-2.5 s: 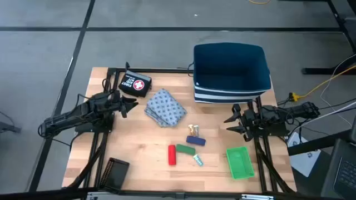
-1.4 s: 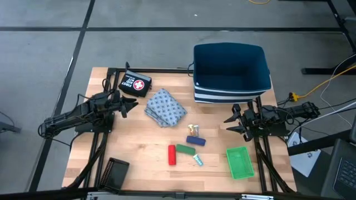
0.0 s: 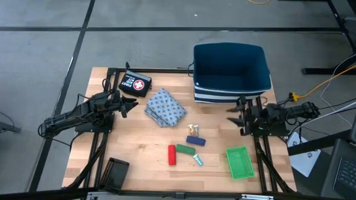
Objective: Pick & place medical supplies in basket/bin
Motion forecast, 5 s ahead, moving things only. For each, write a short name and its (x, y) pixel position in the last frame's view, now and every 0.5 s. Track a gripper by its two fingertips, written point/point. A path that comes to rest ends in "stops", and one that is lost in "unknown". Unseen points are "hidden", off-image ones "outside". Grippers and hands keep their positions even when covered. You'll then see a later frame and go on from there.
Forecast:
robot's left gripper: (135, 96)/(137, 99) (132, 89)/(135, 92) (131, 82)/(132, 83) (132, 82)/(130, 82) (148, 79)/(150, 84) (170, 102)/(169, 109) (178, 125)/(174, 129) (178, 142)/(173, 145) (178, 148)/(173, 151) (174, 153)/(169, 156) (169, 154)/(167, 156)
robot's right gripper: (227, 117)/(226, 110) (237, 99)/(236, 95) (237, 94)/(235, 92) (247, 87)/(243, 86) (255, 76)/(253, 72) (242, 79)/(240, 75) (238, 81)/(237, 77) (238, 84)/(236, 80) (235, 87)/(233, 83) stops

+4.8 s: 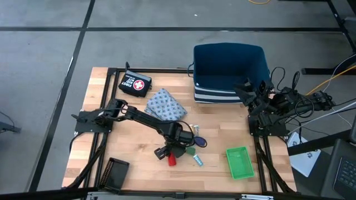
red bandage roll: (171, 156) (166, 150) (158, 145) (141, 148) (127, 160) (118, 174) (117, 175) (114, 174) stops
robot's left gripper: (172, 155)/(168, 157) (167, 152)/(166, 152) (156, 144)/(156, 145) (140, 149)/(140, 149) (119, 169)/(120, 170) (110, 176)/(111, 177) (110, 175)/(115, 177) (110, 172)/(116, 176) (141, 128)/(144, 133) (177, 116)/(178, 123) (188, 119)/(189, 126)
robot's right gripper: (234, 89)/(232, 84) (234, 88)/(232, 84) (234, 88)/(232, 84) (234, 89)/(232, 84) (232, 90)/(231, 85) (231, 90)/(229, 86) (228, 91)/(226, 88) (229, 90)/(227, 87) (231, 87)/(230, 82) (227, 89)/(226, 85) (218, 102)/(217, 98)

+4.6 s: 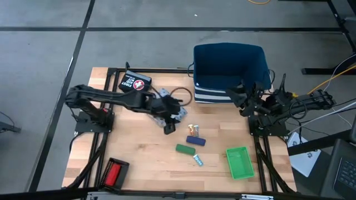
green bandage roll: (186, 149) (186, 149) (186, 149) (186, 149) (185, 148) (179, 152) (153, 161) (128, 170) (123, 173) (123, 176) (123, 177)
robot's left gripper: (179, 116)/(180, 123) (190, 119)/(191, 126) (192, 131)/(192, 138) (185, 147)/(184, 154) (182, 148)/(182, 155) (177, 153)/(177, 154) (152, 155)/(154, 156) (120, 175)/(123, 176) (113, 176)/(115, 177) (118, 178)/(122, 180) (117, 170)/(124, 174)
robot's right gripper: (225, 90)/(224, 86) (217, 106)/(216, 101) (216, 110)/(215, 105) (216, 110)/(215, 105) (216, 113)/(215, 108) (216, 113)/(215, 108) (216, 112)/(215, 107) (216, 112)/(215, 107) (215, 108)/(215, 104) stops

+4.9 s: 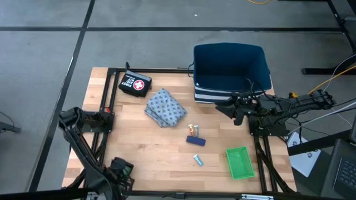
blue bandage roll: (196, 141) (196, 141) (196, 141) (196, 141) (196, 141) (196, 141) (196, 140) (196, 139) (196, 138) (195, 141) (184, 145)
robot's left gripper: (116, 176)/(123, 179) (145, 137)/(150, 142) (182, 114)/(183, 121) (198, 127)/(197, 135) (198, 135)/(197, 141) (193, 140)/(192, 147) (193, 138)/(192, 145) (193, 138)/(193, 144) (191, 136)/(191, 143) (191, 142)/(191, 145) (175, 145)/(177, 148)

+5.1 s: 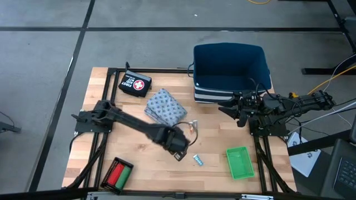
blue bandage roll: (181, 146) (139, 157) (116, 172) (119, 176) stops
robot's left gripper: (172, 147)/(174, 149) (138, 164)/(141, 165) (111, 178)/(114, 180) (114, 182)/(116, 184) (111, 179)/(116, 183) (114, 171)/(120, 175) (138, 134)/(145, 139) (164, 105)/(169, 111) (169, 99)/(174, 105) stops
robot's right gripper: (218, 108)/(218, 103) (218, 109)/(217, 104) (217, 104)/(218, 100) (218, 102)/(219, 98) (218, 102)/(219, 99) (218, 106)/(218, 102) (211, 124)/(211, 121) (204, 125)/(208, 123) (196, 129)/(201, 127) (195, 124)/(200, 122) (193, 126)/(198, 124)

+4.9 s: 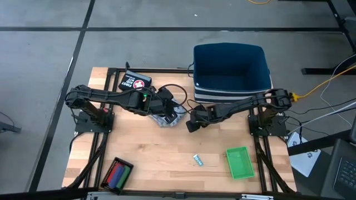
robot's left gripper: (169, 99)/(174, 105) (169, 98)/(174, 105) (169, 98)/(174, 104) (168, 97)/(174, 103) (168, 96)/(174, 101) (168, 95)/(174, 101) (168, 95)/(174, 101) (168, 95)/(174, 101) (168, 96)/(174, 101) (163, 96)/(169, 101) (155, 105)/(159, 111)
robot's right gripper: (193, 125)/(198, 123) (194, 127)/(199, 125) (196, 127)/(198, 126) (198, 132)/(201, 130) (224, 143)/(227, 140) (244, 154)/(246, 151) (242, 159)/(244, 155) (238, 159)/(241, 152) (210, 146)/(213, 143) (199, 152)/(203, 148) (196, 155)/(201, 151)

